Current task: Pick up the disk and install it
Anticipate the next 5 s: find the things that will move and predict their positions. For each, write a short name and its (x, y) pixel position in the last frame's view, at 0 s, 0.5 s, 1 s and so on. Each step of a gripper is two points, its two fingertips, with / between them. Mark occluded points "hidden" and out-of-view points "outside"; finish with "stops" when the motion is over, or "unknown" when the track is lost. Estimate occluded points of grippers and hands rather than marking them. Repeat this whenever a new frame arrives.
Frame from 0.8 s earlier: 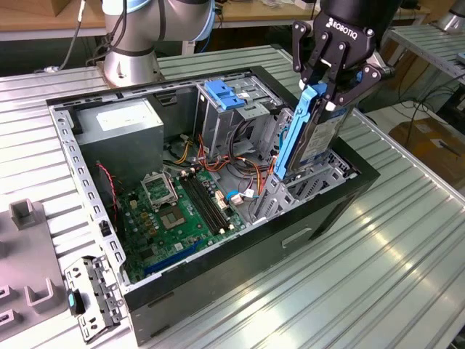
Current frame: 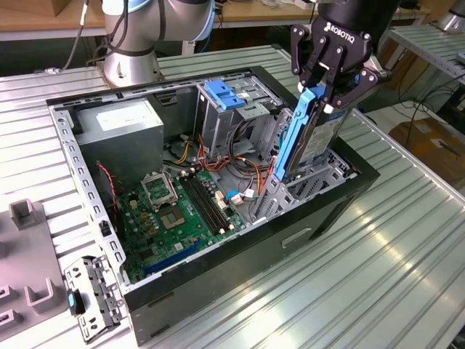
hard disk in blue caddy: (314, 131) (314, 133) (313, 134) (306, 151) (290, 191) stops
gripper: (305, 110)/(319, 121) (305, 111)/(318, 123) (305, 113)/(318, 124) (307, 112)/(320, 124) (305, 113)/(322, 127) (303, 119)/(320, 133) (308, 131)/(311, 135) (307, 142)/(308, 142) (306, 148)/(306, 148) stops

